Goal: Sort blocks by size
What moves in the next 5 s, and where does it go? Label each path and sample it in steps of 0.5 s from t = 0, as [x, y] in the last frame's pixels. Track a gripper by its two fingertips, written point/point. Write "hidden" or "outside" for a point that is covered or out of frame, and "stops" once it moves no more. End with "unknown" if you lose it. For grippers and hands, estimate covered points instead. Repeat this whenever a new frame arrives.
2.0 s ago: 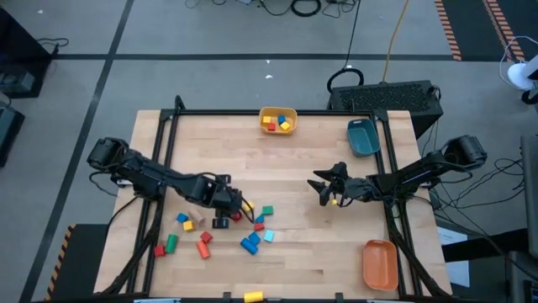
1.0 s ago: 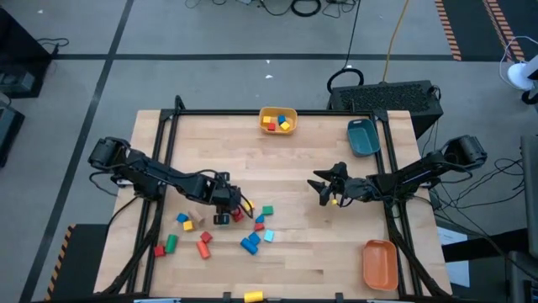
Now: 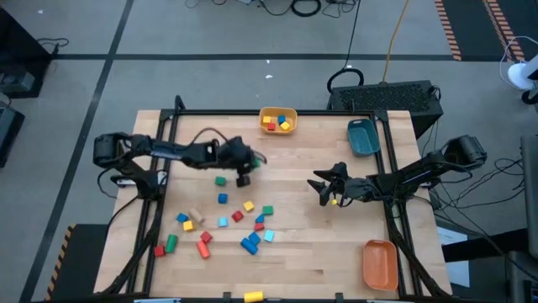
green cube: [256, 162] [265, 127] [274, 120] [273, 114] [276, 118] [278, 122] stops
robot's left gripper: [255, 159]/[256, 166] [264, 124]/[267, 131] [273, 117]/[276, 122] [271, 111]/[275, 117] [271, 111]/[277, 119] [268, 131]/[271, 141] [259, 168]/[262, 178] [247, 193]/[252, 203] [246, 197]/[250, 207] stops

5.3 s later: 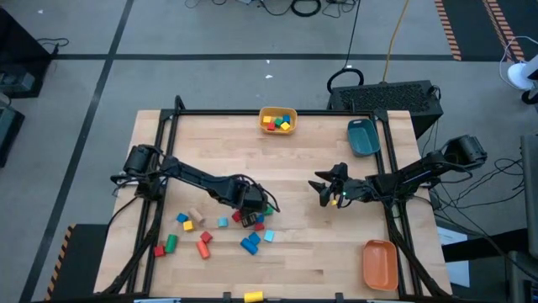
robot's left gripper: [248, 199]/[251, 206] [260, 182]/[262, 188] [276, 145]/[279, 151] [271, 118]/[275, 124] [273, 111]/[276, 116] [273, 109]/[277, 116] [269, 124]/[272, 132] [249, 161]/[250, 170] [234, 178]/[236, 188] [204, 198]/[208, 208] [183, 201]/[190, 209]

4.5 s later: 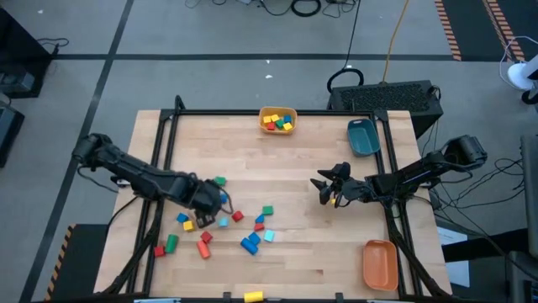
blue cube: [182, 218] hidden hidden hidden hidden hidden hidden [238, 169] [253, 148] [267, 127] hidden
yellow cube: [188, 226] hidden hidden hidden [198, 231] hidden [198, 231] stops
plain wooden cylinder: [196, 215] [196, 215] [196, 215] [196, 215] [198, 215] [212, 211] [220, 210] stops
robot's left gripper: [204, 198]/[208, 208] [183, 201]/[190, 209] [174, 212]/[183, 218] [180, 214]/[192, 223] [180, 215]/[189, 222] [185, 217]/[190, 221] [204, 200]/[209, 205] [231, 175]/[235, 179] [253, 148]/[257, 152] [268, 126]/[272, 131] [275, 115]/[280, 120]

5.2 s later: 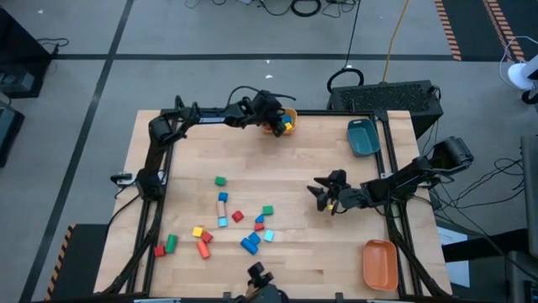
robot's left gripper: [277, 113]/[282, 119] [275, 115]/[279, 122] [270, 132]/[273, 140] [259, 162]/[261, 171] [242, 187]/[243, 196] [230, 208]/[231, 217] [218, 220]/[217, 230] [209, 232]/[208, 242] [201, 228]/[206, 236] [207, 230]/[211, 237] [210, 233]/[216, 240]

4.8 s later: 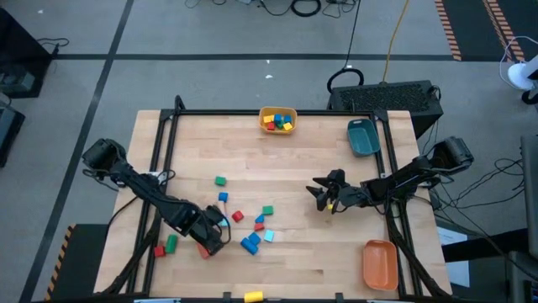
robot's left gripper: [211, 231]/[216, 238] [206, 234]/[218, 244] [203, 237]/[217, 247] [208, 237]/[215, 242] [213, 230]/[218, 234] [232, 197]/[236, 203] [250, 153]/[254, 158] [263, 126]/[267, 132] [269, 116]/[272, 122] [268, 111]/[272, 119] [266, 114]/[269, 122]

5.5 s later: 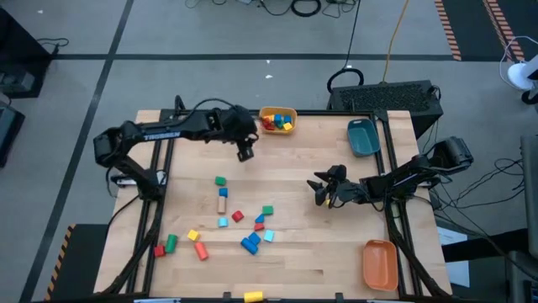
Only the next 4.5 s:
robot's left gripper: [251, 133]/[254, 142] [233, 165]/[236, 174] [216, 194]/[217, 205] [206, 219]/[205, 231] [197, 230]/[204, 239] [190, 232]/[200, 242] [184, 225]/[200, 239] [187, 230]/[198, 240] [194, 228]/[199, 233] [211, 210]/[216, 216]

